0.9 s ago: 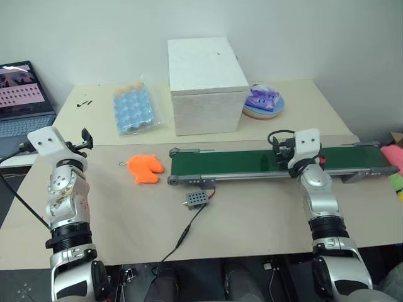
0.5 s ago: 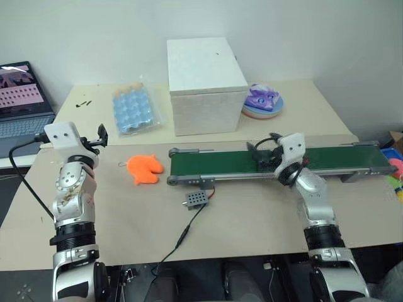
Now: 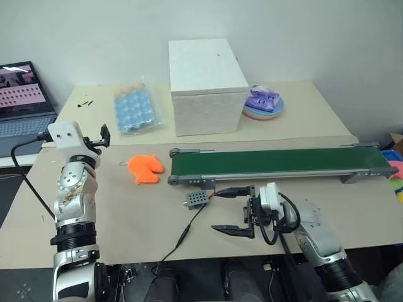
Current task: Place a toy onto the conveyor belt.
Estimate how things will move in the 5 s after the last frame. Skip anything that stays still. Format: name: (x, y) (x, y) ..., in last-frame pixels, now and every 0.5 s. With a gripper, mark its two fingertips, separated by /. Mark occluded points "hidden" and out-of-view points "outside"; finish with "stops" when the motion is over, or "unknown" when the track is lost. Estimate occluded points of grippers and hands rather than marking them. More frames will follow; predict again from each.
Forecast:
orange plush fish toy: (145, 169) (149, 168) (150, 167) (153, 167) (159, 168) (161, 168) (152, 160) (166, 143) (183, 155) (188, 155) (193, 156)
left gripper: (105, 124)/(108, 136) (116, 153)/(115, 164) (137, 159)/(134, 172) (151, 154)/(148, 169) (157, 155)/(153, 168) (158, 160)/(156, 168) (147, 154)/(148, 162) (171, 142)/(167, 143) (191, 156)/(187, 155) (197, 148)/(196, 159) (204, 141)/(205, 162)
right gripper: (211, 226)/(213, 194) (207, 224)/(211, 192) (206, 221)/(212, 192) (204, 218)/(212, 190) (203, 214)/(214, 187) (204, 211)/(215, 184) (204, 211)/(215, 186) (203, 209)/(215, 184) (204, 208)/(216, 183) stops

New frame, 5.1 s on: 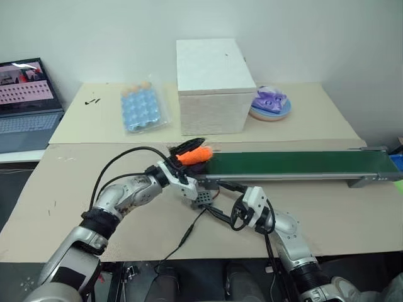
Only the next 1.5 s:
orange plush fish toy: (194, 156) (225, 166) (249, 165) (266, 164)
left gripper: (205, 139)/(207, 163) (198, 127)/(207, 151) (179, 130)/(196, 153) (176, 146)/(192, 165)

